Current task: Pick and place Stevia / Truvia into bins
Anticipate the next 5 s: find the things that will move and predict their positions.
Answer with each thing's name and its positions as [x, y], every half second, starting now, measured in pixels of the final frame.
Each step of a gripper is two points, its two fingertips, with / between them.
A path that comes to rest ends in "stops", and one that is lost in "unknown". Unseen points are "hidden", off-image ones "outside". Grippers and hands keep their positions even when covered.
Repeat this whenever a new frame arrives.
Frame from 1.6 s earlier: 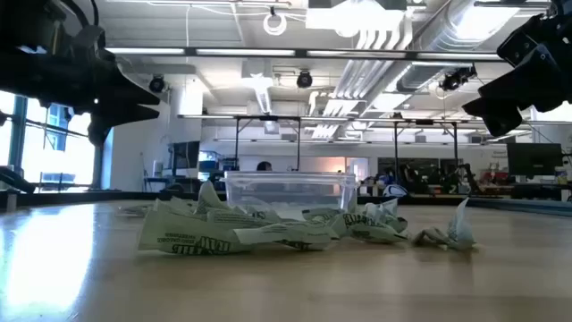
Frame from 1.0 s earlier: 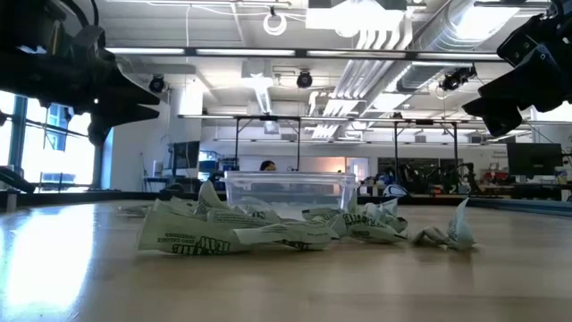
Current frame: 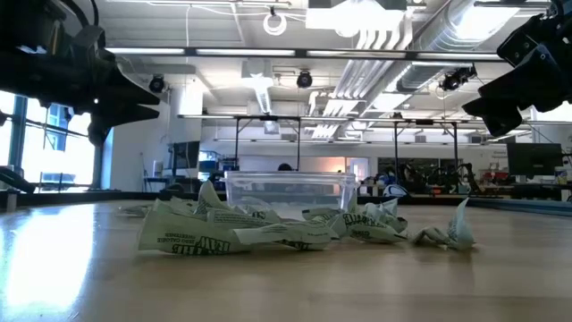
crumpled green sweetener packet: [362, 210] [362, 210] [362, 210] [362, 210] [362, 210] [362, 210] [362, 210] [362, 210] [360, 209] [317, 144] [294, 135]
robot's left gripper: [158, 114]/[158, 101] [158, 114]/[158, 100] [158, 108]/[160, 91] [160, 98]/[162, 81] [158, 42]/[153, 24] [163, 89]/[163, 72] [154, 115]/[156, 97] stops
robot's right gripper: [480, 95]/[464, 110] [480, 95]/[464, 110] [480, 95]/[464, 110] [462, 101]/[452, 112] [444, 15]/[439, 40] [388, 108]/[399, 124] [380, 178]/[383, 179] [345, 207]/[348, 208] [354, 217]/[356, 217] [315, 157]/[315, 157] [282, 135]/[282, 136]

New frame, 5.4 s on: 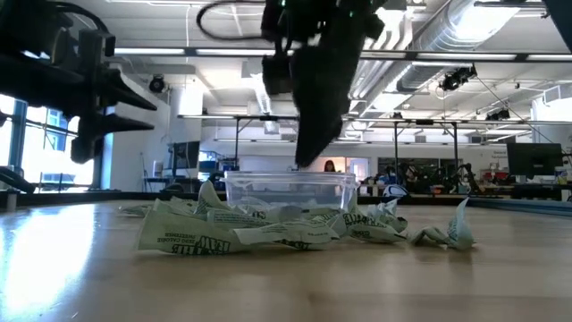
crumpled green sweetener packet: [181, 206] [181, 206] [181, 206] [180, 206] [178, 206] [185, 196] [197, 185] [242, 155] [305, 156] [322, 207] [322, 207]
robot's left gripper: [151, 130]/[154, 110] [161, 151]/[173, 131] [196, 150]/[209, 136] [188, 190]/[208, 185] [180, 210]/[191, 210] [205, 193]/[208, 193] [201, 182]/[202, 182] [256, 133]/[256, 133] [298, 160]/[301, 158] [263, 135]/[289, 125] [233, 117]/[245, 110]
robot's right gripper: [299, 155]/[301, 161] [343, 119]/[344, 115] [395, 148]/[394, 142] [411, 151]/[411, 145] [406, 150]/[408, 145] [407, 150]/[408, 144] [405, 150]/[404, 143] [407, 147]/[402, 143] [428, 124]/[413, 123] [434, 116]/[416, 116] [425, 152]/[398, 146]

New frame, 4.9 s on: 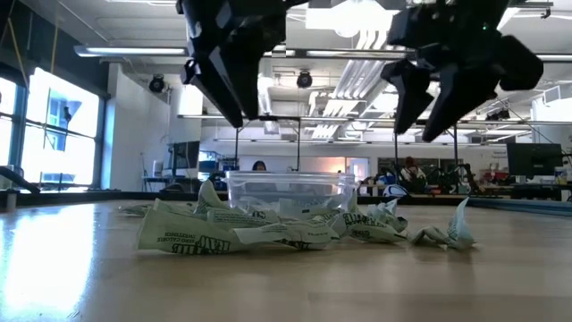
clear plastic bin: [291, 195] [291, 195] [291, 195] [291, 195] [291, 195] [291, 195] [280, 195] [263, 194] stops
crumpled green sweetener packet: [297, 209] [297, 209] [297, 209] [297, 209] [297, 209] [297, 209] [283, 209] [262, 209] stops
crumpled green sweetener packet: [322, 207] [322, 207] [322, 207] [322, 207] [322, 207] [322, 207] [310, 209] [292, 211] stops
crumpled green sweetener packet: [385, 211] [385, 211] [385, 211] [385, 211] [387, 211] [377, 195] [327, 159] [262, 141] [257, 187] [255, 205] [255, 205]
robot's left gripper: [237, 125]/[252, 117] [208, 93]/[217, 76] [177, 96]/[187, 73] [184, 90]/[194, 67] [183, 92]/[193, 70] [180, 94]/[190, 72] [160, 98]/[168, 78] [150, 118]/[153, 98] [160, 113]/[163, 93] [184, 180]/[205, 166] [186, 194]/[209, 188]
robot's right gripper: [425, 143]/[399, 138] [408, 169]/[382, 161] [407, 201]/[374, 194] [415, 207]/[378, 203] [411, 225]/[376, 219] [395, 221]/[388, 220] [329, 129]/[329, 129] [277, 145]/[279, 149] [342, 148]/[337, 148] [375, 168]/[370, 164] [372, 174]/[370, 169]

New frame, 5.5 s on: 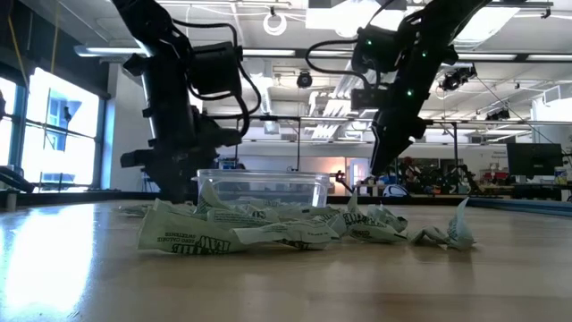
crumpled green sweetener packet: [181, 207] [224, 171] [267, 135] [256, 174] [262, 200] [264, 206] stops
crumpled green sweetener packet: [327, 210] [327, 210] [327, 210] [327, 210] [327, 210] [324, 198] [296, 146] [293, 189] [294, 204] stops
crumpled green sweetener packet: [138, 210] [138, 210] [138, 210] [138, 210] [138, 210] [138, 210] [138, 210] [138, 210] [138, 210] [141, 200] [172, 165]
robot's left gripper: [182, 212]/[199, 209] [191, 207]/[191, 207] [269, 136]/[269, 136] [253, 178]/[262, 171] [184, 128]/[196, 120] [148, 127]/[156, 121] [152, 146]/[156, 138] [120, 178]/[114, 171] [152, 205]/[139, 203] [142, 206]/[141, 206] [173, 167]/[173, 167]
robot's right gripper: [374, 174]/[373, 170] [366, 158]/[366, 155] [392, 151]/[387, 151] [359, 168]/[352, 167] [327, 205]/[328, 201] [322, 212]/[323, 211] [295, 139]/[295, 139] [292, 140]/[296, 147] [333, 136]/[333, 136] [347, 141]/[342, 137] [346, 140]/[342, 137]

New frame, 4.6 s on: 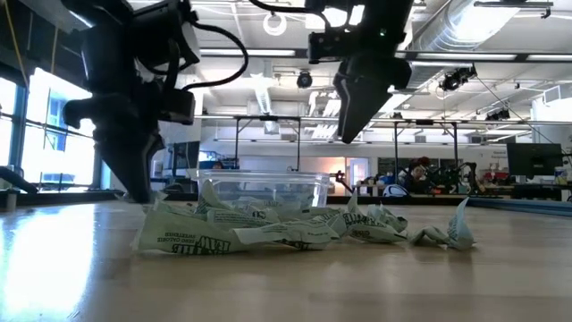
clear plastic bin: [263, 194] [263, 194] [263, 194] [263, 194] [263, 194] [253, 194] [212, 194] [212, 194] [250, 195] [254, 195] [255, 195]
crumpled green sweetener packet: [262, 209] [262, 209] [262, 209] [262, 209] [262, 209] [252, 209] [214, 207] [214, 207] [249, 207] stops
crumpled green sweetener packet: [292, 211] [292, 211] [292, 211] [292, 211] [292, 211] [282, 211] [243, 209] [243, 209] [279, 209] [283, 209] [283, 209]
crumpled green sweetener packet: [255, 205] [255, 205] [255, 205] [255, 205] [255, 205] [245, 205] [208, 205] [208, 205] [244, 205] [248, 205] [248, 205]
crumpled green sweetener packet: [264, 206] [264, 206] [264, 206] [264, 206] [264, 206] [255, 205] [220, 204] [220, 204] [253, 204] [257, 204] [257, 204]
crumpled green sweetener packet: [294, 204] [294, 204] [294, 204] [294, 204] [294, 204] [286, 203] [252, 199] [252, 199] [283, 199] [288, 199] [289, 199]
crumpled green sweetener packet: [142, 198] [180, 157] [218, 135] [245, 145] [254, 168] [228, 194] [183, 199] [183, 199] [221, 196] [226, 196] [227, 196]
crumpled green sweetener packet: [163, 210] [163, 210] [163, 210] [163, 210] [163, 210] [160, 210] [150, 211] stops
robot's left gripper: [144, 200]/[143, 200] [184, 157]/[184, 157] [225, 133]/[225, 133] [245, 148]/[245, 147] [259, 175]/[259, 174] [227, 185]/[230, 176] [148, 162]/[161, 157] [134, 190]/[144, 188] [187, 187]/[193, 183] [165, 117]/[171, 111] [156, 99]/[163, 92]
robot's right gripper: [347, 140]/[342, 137] [346, 140]/[342, 137] [346, 140]/[342, 137] [345, 140]/[341, 136] [386, 126]/[380, 125] [383, 128]/[376, 127] [365, 135]/[360, 134] [363, 154]/[357, 153] [362, 154]/[356, 153] [341, 163]/[330, 160] [332, 148]/[328, 149]

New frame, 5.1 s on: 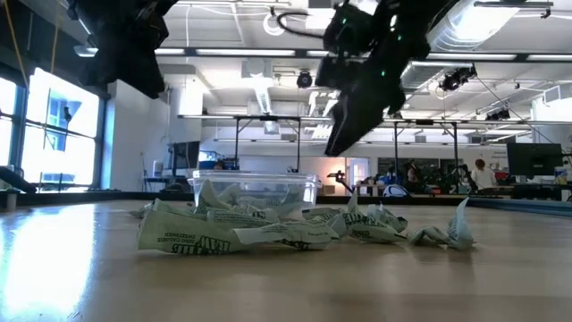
crumpled green sweetener packet: [293, 207] [293, 207] [293, 207] [282, 174] [269, 150] [267, 191] [266, 199] stops
crumpled green sweetener packet: [150, 211] [150, 211] [150, 211] [150, 211] [150, 211] [150, 211] [150, 211] [150, 211] [155, 200] [189, 164] [248, 193]
robot's left gripper: [158, 97]/[164, 90] [157, 97]/[163, 90] [156, 97]/[163, 90] [156, 97]/[162, 90] [153, 103]/[159, 96] [138, 114]/[140, 106] [142, 164]/[135, 161] [164, 188]/[137, 190] [165, 215]/[150, 217] [225, 133]/[225, 132] [243, 159]/[245, 143]
robot's right gripper: [332, 158]/[326, 160] [307, 195]/[300, 193] [306, 215]/[299, 213] [294, 208]/[294, 208] [285, 134]/[285, 134] [288, 147]/[286, 151] [354, 137]/[338, 136] [396, 154]/[375, 150] [411, 167]/[384, 163] [395, 142]/[378, 140] [361, 137]/[346, 135]

